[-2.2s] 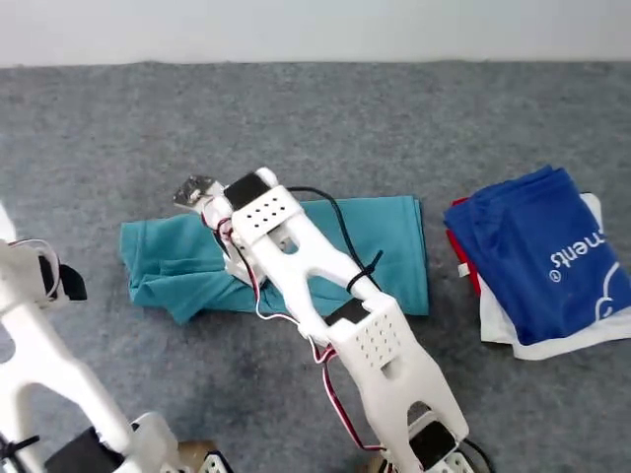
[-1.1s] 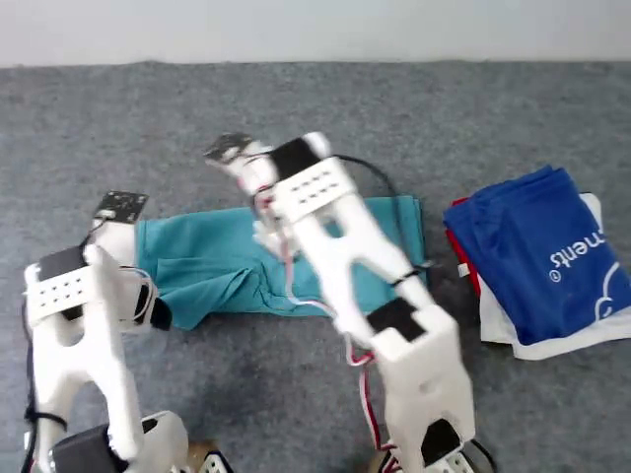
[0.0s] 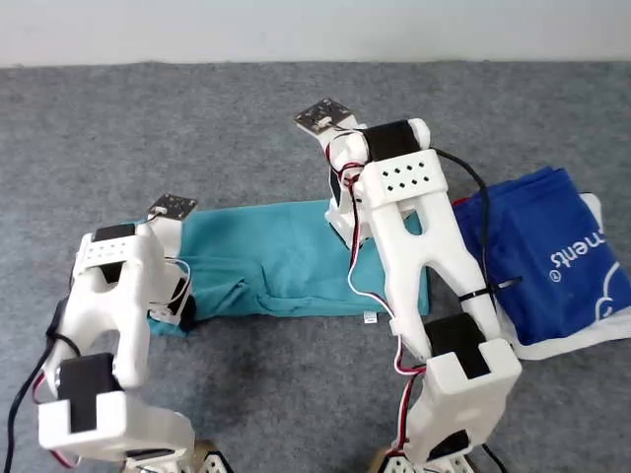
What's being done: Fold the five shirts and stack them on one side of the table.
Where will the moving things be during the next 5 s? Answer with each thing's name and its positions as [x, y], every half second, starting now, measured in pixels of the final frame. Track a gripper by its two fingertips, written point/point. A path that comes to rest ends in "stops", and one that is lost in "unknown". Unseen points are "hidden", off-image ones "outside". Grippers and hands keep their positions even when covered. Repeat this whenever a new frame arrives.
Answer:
left gripper: [188, 326]/[175, 322] [182, 317]/[175, 314] [192, 324]/[183, 321] [201, 330]/[192, 327] [191, 315]/[183, 312] [182, 297]/[174, 294] [173, 277]/[165, 274] [184, 297]/[174, 293] [183, 291]/[173, 287] [184, 274]/[168, 273] [191, 290]/[175, 288]
right gripper: [360, 250]/[371, 245] [345, 256]/[356, 251] [345, 256]/[356, 251] [345, 256]/[356, 251] [345, 256]/[356, 251] [345, 256]/[356, 251] [345, 256]/[356, 251] [345, 256]/[356, 251] [345, 256]/[356, 251] [336, 261]/[346, 256] [336, 270]/[346, 265]

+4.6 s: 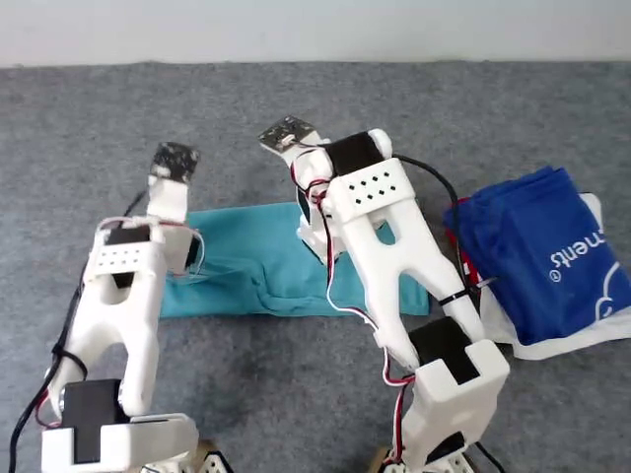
left gripper: [184, 270]/[168, 270] [193, 296]/[177, 293] [190, 299]/[178, 295] [186, 292]/[176, 288] [186, 281]/[175, 278] [191, 269]/[172, 269] [180, 248]/[153, 253] [131, 279]/[106, 279] [122, 290]/[99, 292] [123, 297]/[101, 300] [123, 300]/[103, 305]
right gripper: [333, 262]/[344, 257] [336, 272]/[347, 267] [336, 272]/[347, 267] [336, 272]/[347, 267] [337, 272]/[347, 267] [351, 269]/[365, 263] [404, 263]/[434, 256] [402, 280]/[453, 281] [398, 286]/[440, 285] [394, 288]/[420, 285] [389, 289]/[401, 286]

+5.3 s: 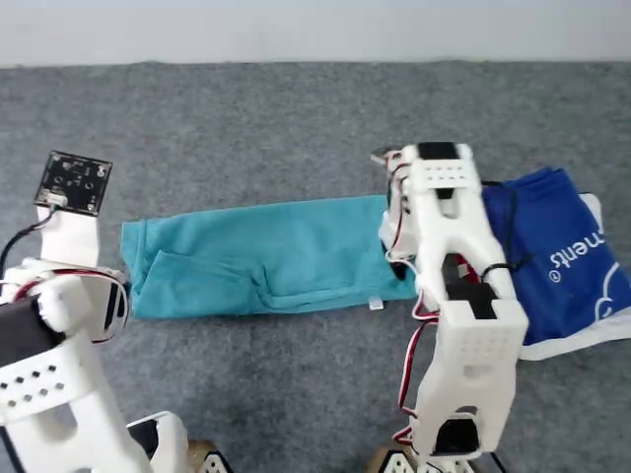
teal shirt: [280, 255] [310, 260] [298, 262] [273, 263] [252, 263] [244, 262] [239, 263] stops
left gripper: [126, 303]/[106, 307] [131, 305]/[109, 309] [131, 305]/[109, 309] [130, 302]/[108, 308] [129, 301]/[107, 306] [118, 297]/[97, 304] [98, 292]/[79, 300] [83, 288]/[65, 297] [83, 288]/[65, 297] outside outside
right gripper: [400, 277]/[410, 274] [438, 281]/[448, 280] [397, 280]/[407, 278] [327, 275]/[336, 270] [254, 275]/[262, 268] [218, 281]/[226, 274] [201, 288]/[208, 281] [186, 295]/[193, 288] [176, 305]/[188, 289] [166, 309]/[199, 256] [190, 292]/[237, 224]

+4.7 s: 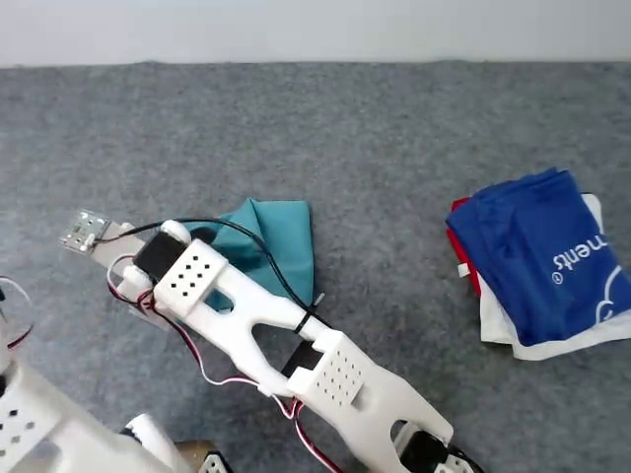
right gripper: [164, 307]/[207, 235] [207, 281]/[257, 217] [251, 255]/[308, 200] [273, 241]/[333, 191] [254, 241]/[312, 189] [205, 227]/[262, 166] [217, 216]/[278, 158] [232, 248]/[288, 189] [200, 250]/[253, 188] [195, 249]/[246, 188] [193, 243]/[246, 181]

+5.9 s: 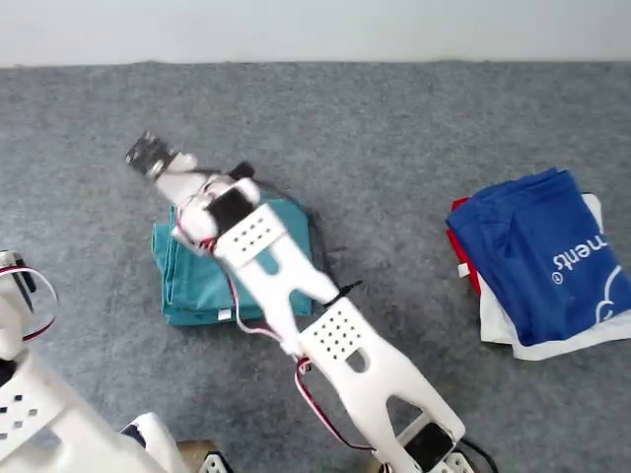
left gripper: [34, 287]/[20, 300] [34, 287]/[20, 300] [33, 287]/[19, 300] [36, 289]/[22, 302] [54, 302]/[39, 314] [72, 315]/[55, 327] [94, 335]/[76, 345] [106, 345]/[87, 356] [110, 348]/[91, 359] stops
right gripper: [190, 233]/[246, 169] [167, 258]/[215, 190] [182, 239]/[236, 173] [210, 250]/[260, 187] [272, 228]/[325, 178] [334, 206]/[390, 169] [386, 215]/[445, 189] [374, 254]/[436, 225] [356, 258]/[420, 220] [295, 268]/[355, 213] [257, 277]/[314, 217]

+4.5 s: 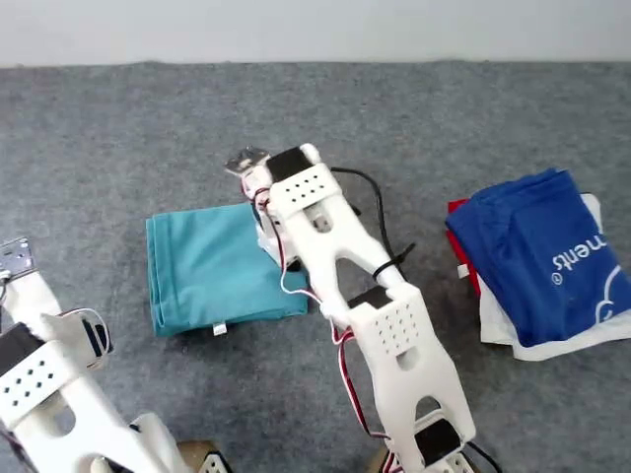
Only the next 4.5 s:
teal shirt: [226, 264] [226, 264] [226, 263] [228, 256] [251, 232] [299, 194] [358, 175] [445, 163] [504, 165] [529, 172]
right gripper: [295, 268]/[355, 213] [257, 277]/[314, 217] [255, 280]/[310, 221] [265, 260]/[292, 232] [288, 226]/[299, 220] [331, 186]/[342, 183] [388, 159]/[399, 157] [470, 126]/[481, 127] [545, 126]/[556, 129] [588, 140]/[597, 144]

